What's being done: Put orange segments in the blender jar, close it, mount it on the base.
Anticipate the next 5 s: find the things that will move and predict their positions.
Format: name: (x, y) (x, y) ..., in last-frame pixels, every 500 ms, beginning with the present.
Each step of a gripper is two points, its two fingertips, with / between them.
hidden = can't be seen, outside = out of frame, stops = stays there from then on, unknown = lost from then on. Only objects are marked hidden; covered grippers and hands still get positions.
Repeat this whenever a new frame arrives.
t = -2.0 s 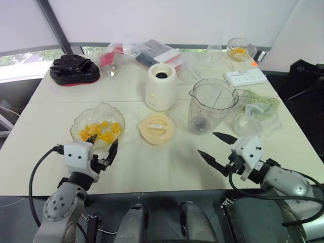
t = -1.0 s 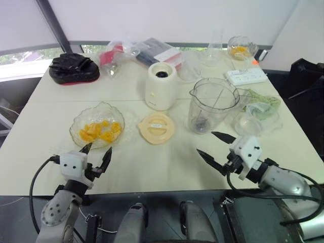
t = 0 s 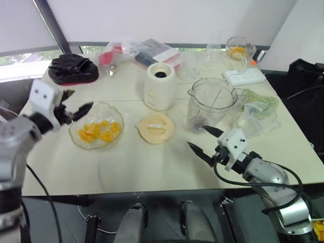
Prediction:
orange segment: (93, 130) (93, 130) (93, 130) (93, 130) (93, 130) (93, 130) (93, 130) (93, 130) (93, 130) (93, 129) (96, 123)
left gripper: (74, 91)/(93, 103) (75, 100)/(93, 106) (71, 114)/(86, 116) (70, 118)/(86, 119) (73, 123)/(91, 123) (83, 125)/(101, 125) (83, 125)/(100, 124) (85, 128)/(101, 127) (90, 129)/(96, 129) (90, 128)/(95, 129) (93, 122)/(98, 125)
right gripper: (187, 141)/(202, 126) (184, 142)/(198, 126) (179, 140)/(193, 125) (179, 142)/(192, 126) (180, 143)/(194, 127) stops

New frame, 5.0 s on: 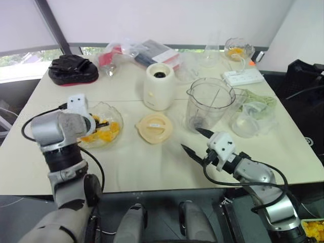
orange segment: (96, 123) (108, 97) (168, 39) (210, 72) (205, 101) (198, 117) stops
left gripper: (93, 122)/(98, 125) (109, 96)/(113, 98) (167, 37)/(171, 41) (209, 73)/(212, 76) (207, 90)/(212, 97) (205, 50)/(220, 62) (159, 95)/(166, 111) (152, 118)/(160, 136) (151, 116)/(161, 134) stops
right gripper: (181, 144)/(195, 128) (180, 142)/(194, 126) (183, 137)/(199, 124) (195, 140)/(216, 131) (204, 145)/(226, 138) (211, 142)/(234, 136) (242, 135)/(268, 135) (262, 128)/(285, 130) (268, 127)/(289, 127) (266, 122)/(286, 122) (268, 118)/(280, 118)

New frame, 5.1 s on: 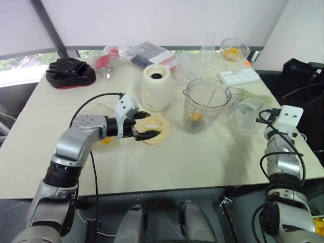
clear plastic measuring cup: (252, 116) (252, 117) (258, 95) (263, 65) (254, 63) (249, 69) (247, 69) (250, 68) (271, 70) (281, 92) (267, 115)
left gripper: (151, 115)/(161, 132) (150, 114)/(159, 132) (151, 114)/(161, 131) (153, 114)/(164, 130) (154, 113)/(166, 130) (155, 111)/(167, 127) (156, 106)/(169, 122) stops
right gripper: (269, 117)/(279, 117) (271, 119)/(276, 119) (280, 93)/(286, 93) (290, 59)/(296, 60) (280, 48)/(286, 46) (275, 47)/(281, 44) (273, 45)/(278, 42) (275, 46)/(280, 44) (297, 65)/(302, 65) (301, 98)/(306, 99) (284, 121)/(290, 122)

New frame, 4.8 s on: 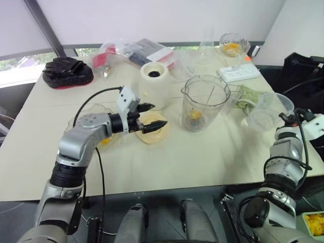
clear plastic measuring cup: (269, 112) (262, 119) (263, 120) (263, 120) (263, 120) (268, 123) (269, 123) (269, 123) (267, 123) stops
beige blender lid: (156, 128) (156, 128) (156, 128) (156, 128) (156, 128) (156, 128) (156, 128) (156, 128) (156, 128) (156, 125) (155, 112)
left gripper: (155, 106)/(168, 122) (154, 105)/(167, 122) (155, 106)/(168, 122) (153, 108)/(165, 124) (147, 113)/(153, 129) (146, 116)/(149, 131) (150, 116)/(152, 129) (155, 119)/(156, 131) (158, 120)/(158, 132) (157, 121)/(158, 125) (156, 107)/(158, 112)
right gripper: (288, 118)/(293, 120) (279, 125)/(286, 126) (277, 127)/(294, 133) (269, 133)/(291, 138) (235, 129)/(251, 123) (207, 135)/(220, 125) (200, 139)/(213, 129) (200, 139)/(214, 129) (201, 139)/(215, 129) (206, 137)/(221, 127) (222, 127)/(244, 122)

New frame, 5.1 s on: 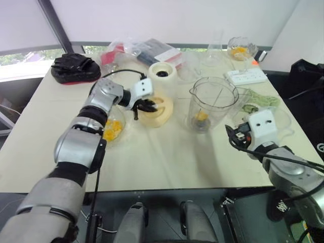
orange segment: (201, 116) (199, 115) (199, 115) (199, 115) (197, 115) (194, 115) (192, 115) (188, 115) (185, 116) (181, 116) (180, 116)
clear plastic measuring cup: (266, 123) (266, 123) (266, 123) (266, 123) (264, 122) (262, 121) stops
beige blender lid: (155, 109) (158, 88) (156, 86) (153, 86) (165, 85) (180, 84) (195, 84) (191, 78) (187, 70) (184, 63) (184, 62)
clear blender jar: (213, 104) (212, 103) (212, 103) (211, 103) (206, 102) (202, 101) (198, 100) (194, 101) (191, 103) (189, 104) (187, 104)
left gripper: (155, 104)/(157, 110) (158, 84)/(161, 92) (155, 80)/(158, 89) (152, 79)/(156, 88) (165, 78)/(167, 87) (180, 77)/(181, 86) (195, 76)/(195, 85) (190, 69)/(192, 79) (187, 61)/(188, 72) (183, 53)/(185, 65) (184, 53)/(185, 64)
right gripper: (226, 125)/(249, 120) (230, 114)/(252, 112) (230, 108)/(249, 106) (230, 106)/(244, 104) (225, 104)/(240, 103) (221, 104)/(238, 103) (217, 104)/(236, 103) (214, 108)/(234, 106) (211, 112)/(231, 110) (208, 117)/(228, 114) (206, 108)/(226, 106)

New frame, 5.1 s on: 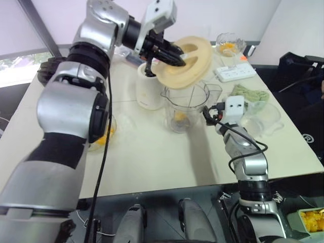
orange segment: (179, 116) (180, 116) (180, 116) (173, 124) (170, 126) (171, 127) (172, 128) stops
beige blender lid: (184, 62) (181, 63) (179, 71) (180, 87) (182, 93) (181, 100) (178, 106) (177, 109) (178, 106) (178, 104) (176, 105)
clear blender jar: (186, 104) (187, 104) (187, 105) (180, 113) (176, 116) (177, 117) stops
left gripper: (184, 53)/(185, 64) (181, 54)/(183, 65) (179, 62)/(181, 73) (181, 80)/(181, 89) (185, 86)/(184, 96) (184, 94)/(183, 103) (182, 99)/(180, 108) (181, 103)/(179, 111) (181, 100)/(181, 108) (179, 98)/(181, 105) (177, 99)/(179, 106)
right gripper: (205, 106)/(226, 104) (209, 103)/(221, 101) (211, 104)/(218, 103) (206, 110)/(211, 109) (202, 112)/(208, 111) (203, 115)/(209, 113) stops

